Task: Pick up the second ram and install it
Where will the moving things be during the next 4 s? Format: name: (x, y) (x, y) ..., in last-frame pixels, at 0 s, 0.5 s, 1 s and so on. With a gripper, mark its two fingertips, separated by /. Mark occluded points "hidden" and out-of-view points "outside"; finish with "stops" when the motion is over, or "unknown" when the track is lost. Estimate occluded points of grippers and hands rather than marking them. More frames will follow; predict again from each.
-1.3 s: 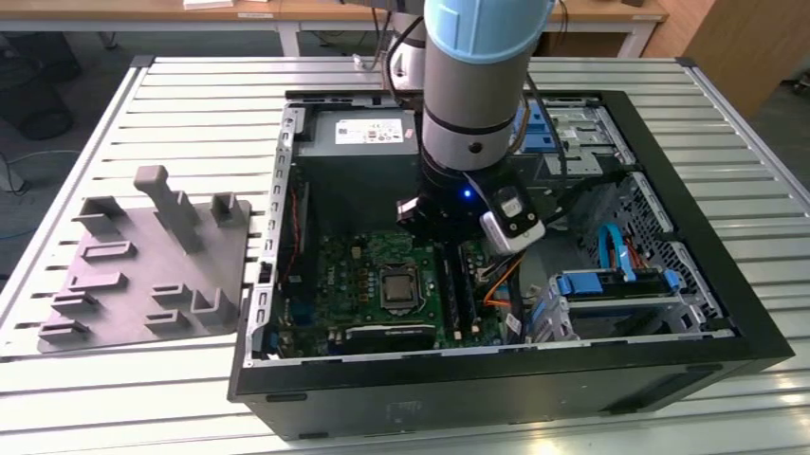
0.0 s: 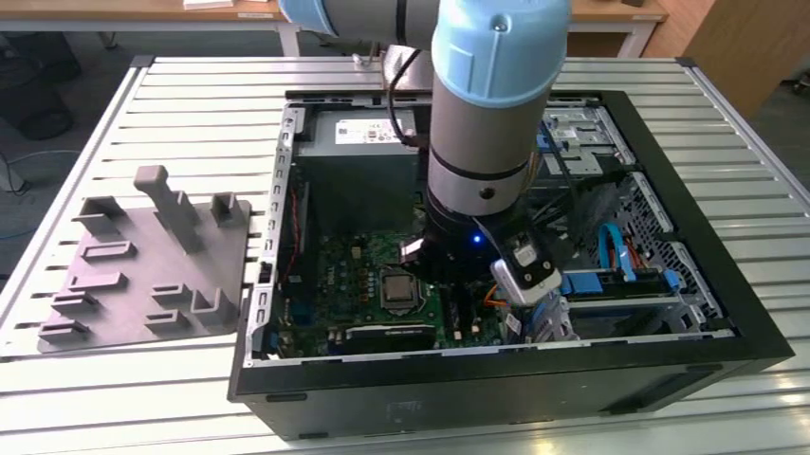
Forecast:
gripper: (461, 294)/(461, 294) (464, 309)/(463, 309) (464, 315)/(464, 315) (465, 312)/(464, 312) (464, 305)/(464, 305) (461, 288)/(461, 288) (458, 273)/(457, 273) (459, 267)/(459, 267) (460, 259)/(460, 259)

